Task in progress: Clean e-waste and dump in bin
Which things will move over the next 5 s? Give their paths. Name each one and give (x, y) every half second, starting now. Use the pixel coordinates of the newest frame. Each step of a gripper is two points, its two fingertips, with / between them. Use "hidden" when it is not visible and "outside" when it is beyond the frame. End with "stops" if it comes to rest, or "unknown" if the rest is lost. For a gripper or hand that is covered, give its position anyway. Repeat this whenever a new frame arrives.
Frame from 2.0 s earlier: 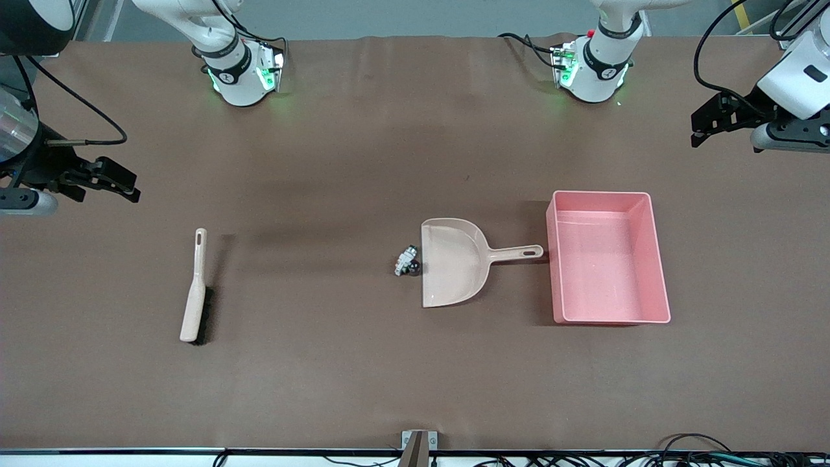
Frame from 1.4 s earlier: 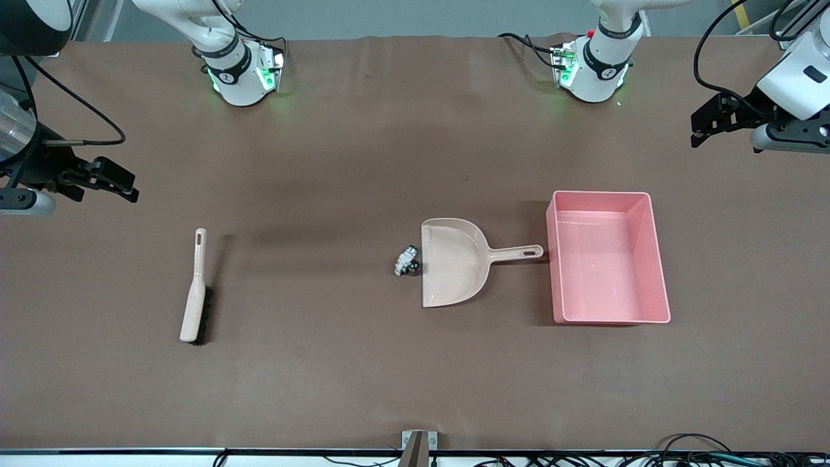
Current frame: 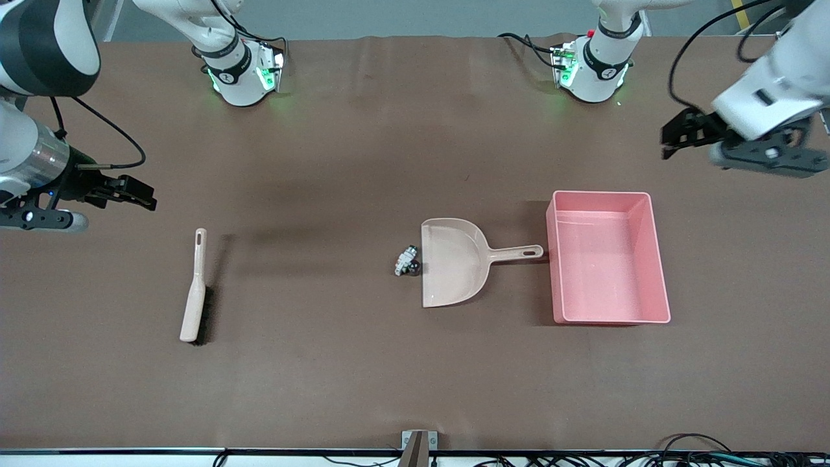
robot's left gripper: (666, 157)/(721, 166) (572, 188)/(617, 207) (522, 209)/(558, 234) (507, 225)/(531, 255) (501, 237)/(516, 268) (499, 236)/(508, 265) (497, 240)/(504, 267) (497, 242)/(503, 267) stops
robot's right gripper: (107, 204)/(153, 205) (132, 205)/(173, 208) (168, 211)/(204, 213) (176, 245)/(210, 244) (176, 260)/(209, 260) (173, 280)/(207, 279) (172, 297)/(205, 296) (178, 307)/(204, 307) (183, 308)/(206, 307) (188, 309)/(203, 308) (191, 308)/(206, 308)

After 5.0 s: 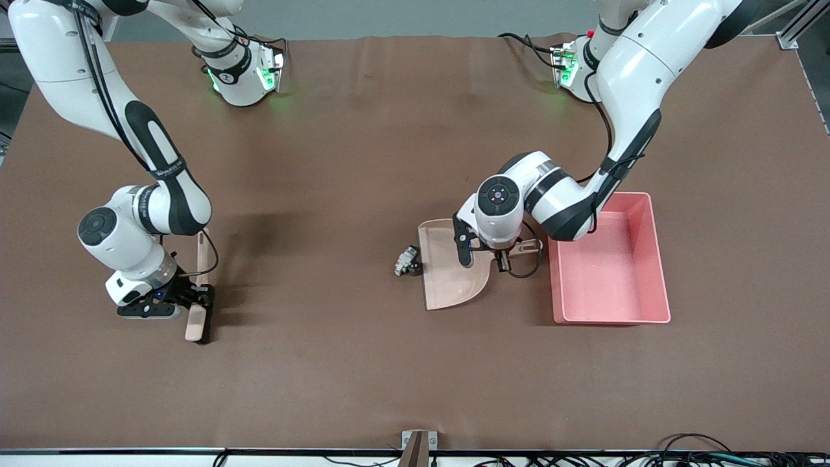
beige hand brush: (200, 288) (220, 277) (279, 264) (341, 251) (372, 246) (383, 245) (395, 246) (413, 243) (431, 237) (437, 238) (412, 253)
grey push-button switch: (406, 261) (406, 261) (405, 261) (405, 261) (405, 261) (406, 261) (414, 264) (432, 260) (451, 248) (459, 246) (458, 246)
dark cylindrical capacitor: (414, 269) (414, 269) (414, 269) (414, 269) (414, 269) (414, 270) (415, 275) (427, 283) (448, 289) (455, 287) (455, 287)
robot's right gripper: (192, 308)/(208, 308) (207, 295)/(223, 296) (271, 281)/(286, 283) (337, 266)/(352, 268) (366, 260)/(381, 261) (379, 260)/(394, 262) (388, 263)/(403, 265) (402, 262)/(417, 264) (426, 250)/(441, 252) (431, 252)/(446, 254) (405, 271)/(420, 273)

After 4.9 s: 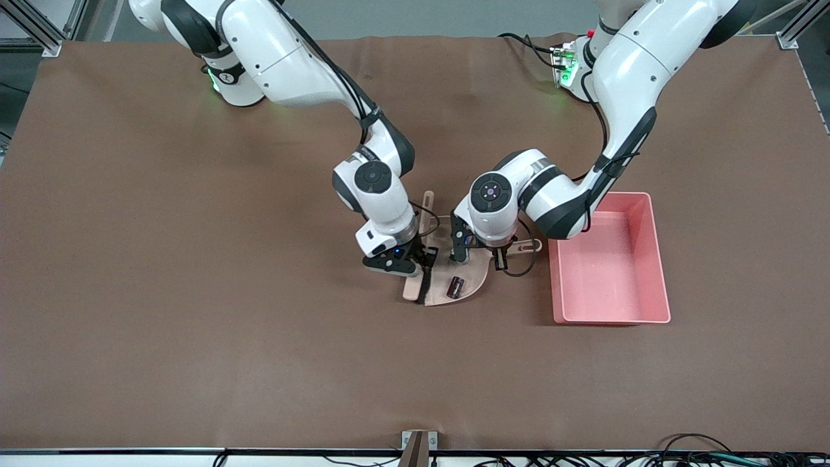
beige hand brush: (420, 252) (372, 257) (307, 240) (247, 219) (224, 220) (201, 220) (193, 220) stops
beige dustpan: (463, 258) (463, 258) (462, 258) (462, 257) (499, 259) (536, 261) (588, 260) (647, 257) (663, 247) (671, 251) (674, 252)
grey push-button switch: (458, 246) (458, 246) (457, 246) (456, 245) (493, 245) (530, 245) (582, 244) (641, 243) (657, 236) (663, 239) (634, 242)
dark cylindrical capacitor: (455, 287) (455, 287) (454, 287) (453, 287) (496, 292) (539, 297) (591, 296) (647, 293) (652, 281) (625, 259) (598, 256)
robot's left gripper: (498, 248)/(500, 260) (498, 248)/(500, 259) (499, 248)/(501, 260) (491, 247)/(493, 259) (502, 251)/(505, 264) (567, 240)/(573, 255) (645, 242)/(652, 257) (700, 241)/(706, 256) (712, 238)/(716, 253) (721, 244)/(723, 258) (714, 246)/(715, 260)
robot's right gripper: (412, 267)/(427, 269) (366, 276)/(381, 278) (294, 256)/(310, 258) (237, 235)/(252, 237) (205, 232)/(220, 234) (181, 234)/(196, 235) (182, 236)/(200, 237) (174, 234)/(206, 237) (172, 232)/(204, 234) (127, 202)/(167, 205) (82, 165)/(129, 167)

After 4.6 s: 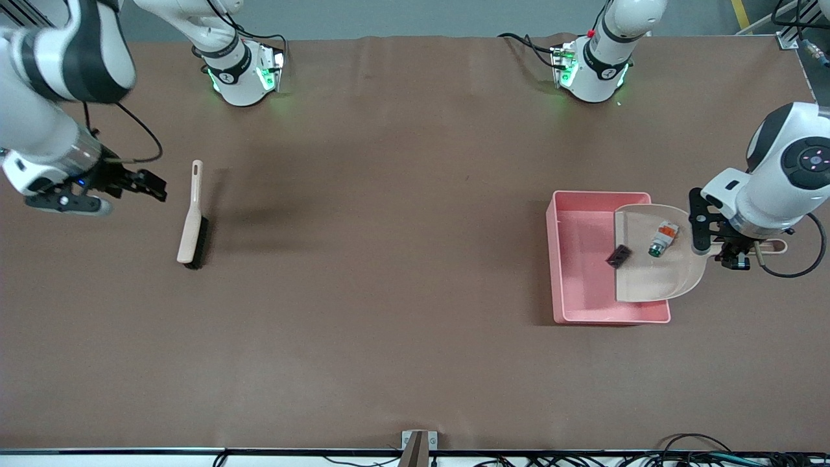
beige dustpan: (672, 252) (675, 252) (677, 252) (678, 261) (667, 274) (623, 277) (562, 275) (502, 272) (479, 260) (456, 249) (458, 252)
grey push-button switch: (664, 240) (629, 243) (595, 246) (582, 246) stops
dark cylindrical capacitor: (620, 256) (595, 256) (570, 257) (562, 257) (562, 257) hidden hidden hidden hidden (562, 257) (562, 257)
robot's left gripper: (720, 245)/(722, 259) (715, 245)/(716, 259) (726, 241)/(727, 256) (739, 253)/(743, 269) (730, 264)/(736, 281) (675, 263)/(681, 279) (598, 261)/(604, 277) (541, 255)/(545, 269) (516, 245)/(518, 258) (491, 243)/(491, 255) (491, 245)/(492, 257)
robot's right gripper: (122, 195)/(163, 198) (77, 161)/(126, 164) (28, 145)/(83, 148) (32, 172)/(86, 176) (30, 192)/(84, 197) (34, 190)/(88, 194) (35, 190)/(89, 195) (36, 192)/(91, 193) (40, 193)/(95, 192) (49, 194)/(103, 191) (50, 194)/(104, 191)

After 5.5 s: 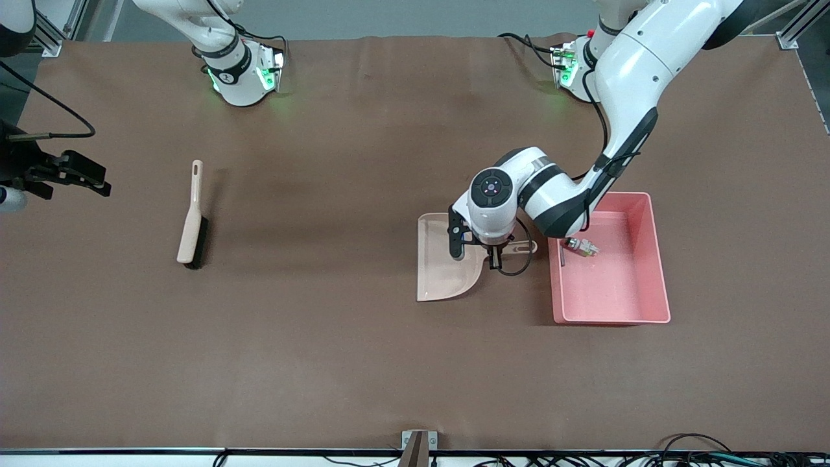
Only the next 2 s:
robot's left gripper: (493, 247)/(494, 259) (491, 239)/(497, 266) (496, 222)/(514, 256) (544, 204)/(587, 226) (652, 199)/(708, 208)

